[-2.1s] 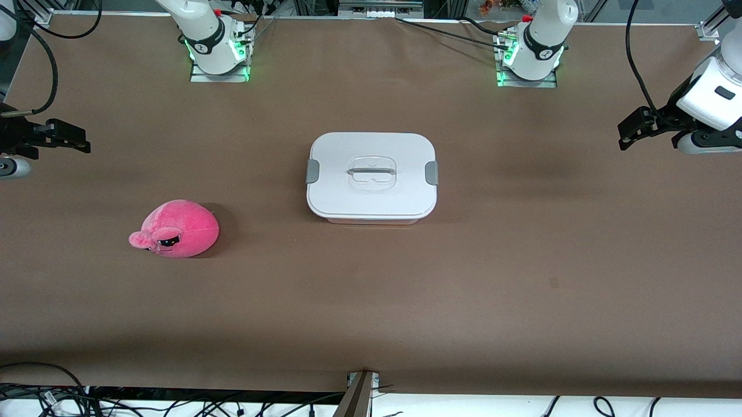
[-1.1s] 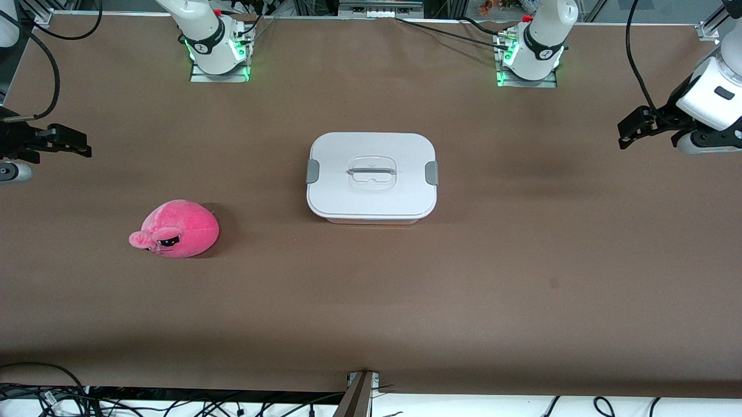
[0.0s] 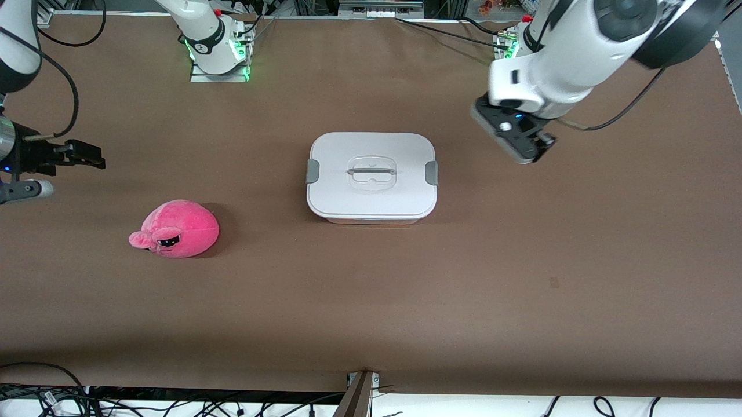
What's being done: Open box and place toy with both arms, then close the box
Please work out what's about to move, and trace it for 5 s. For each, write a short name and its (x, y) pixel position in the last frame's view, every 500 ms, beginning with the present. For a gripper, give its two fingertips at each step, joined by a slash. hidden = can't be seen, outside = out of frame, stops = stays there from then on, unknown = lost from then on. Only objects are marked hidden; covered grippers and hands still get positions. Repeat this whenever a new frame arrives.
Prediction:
white box lid with grey clips: (372, 175) (372, 175) (372, 175) (372, 174) (375, 167) (424, 169) (506, 192) (557, 207) (567, 210) stops
pink plush toy: (176, 228) (176, 228) (176, 228) (177, 228) (179, 230) (198, 223) (246, 200) (297, 176) (313, 171) (334, 177) (364, 183)
robot's left gripper: (486, 123)/(516, 154) (405, 145)/(414, 181) (380, 162)/(380, 192) (375, 171)/(375, 178) (372, 160)/(372, 163) (426, 160)/(427, 163) (511, 182)/(512, 185) (566, 201)/(567, 204) stops
robot's right gripper: (56, 170)/(101, 164) (85, 187)/(124, 182) (121, 212)/(157, 207) (145, 220)/(177, 215) (161, 222)/(171, 220) (173, 220)/(177, 219) (228, 192)/(232, 190) (290, 160)/(292, 157) (305, 159)/(307, 156) (327, 163)/(333, 154) (337, 164)/(361, 140)

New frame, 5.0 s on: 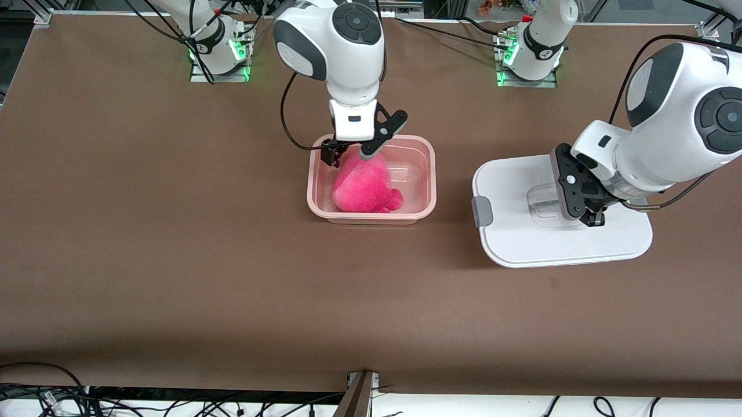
white box lid with grey clips: (562, 210) (529, 199) (471, 189) (410, 179) (370, 172) stops
robot's left gripper: (566, 202)/(567, 206) (538, 194)/(538, 197) (428, 168)/(428, 170) (373, 167)/(373, 170) (372, 167)/(372, 169) (378, 174)/(378, 176) (375, 170)/(375, 172) (374, 171)/(374, 174) (373, 161)/(374, 179) (405, 122)/(424, 156) (473, 142)/(512, 168)
robot's right gripper: (336, 165)/(361, 141) (258, 188)/(296, 171) (146, 194)/(189, 188) (102, 185)/(147, 184) (56, 175)/(104, 178) (50, 160)/(99, 163) (57, 142)/(105, 145) (67, 136)/(114, 136) (64, 141)/(111, 140) stops

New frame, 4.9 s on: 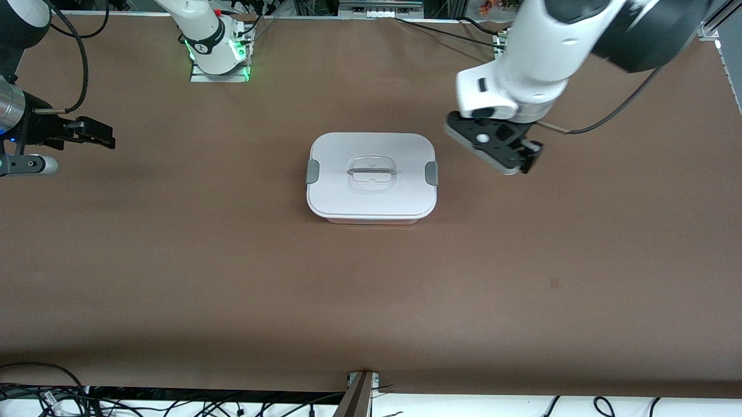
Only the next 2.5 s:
robot's left gripper: (467, 141)/(503, 169) (544, 149)/(595, 164) (627, 144)/(679, 148) (626, 135)/(675, 134) (618, 135)/(667, 134) (613, 135)/(662, 135)

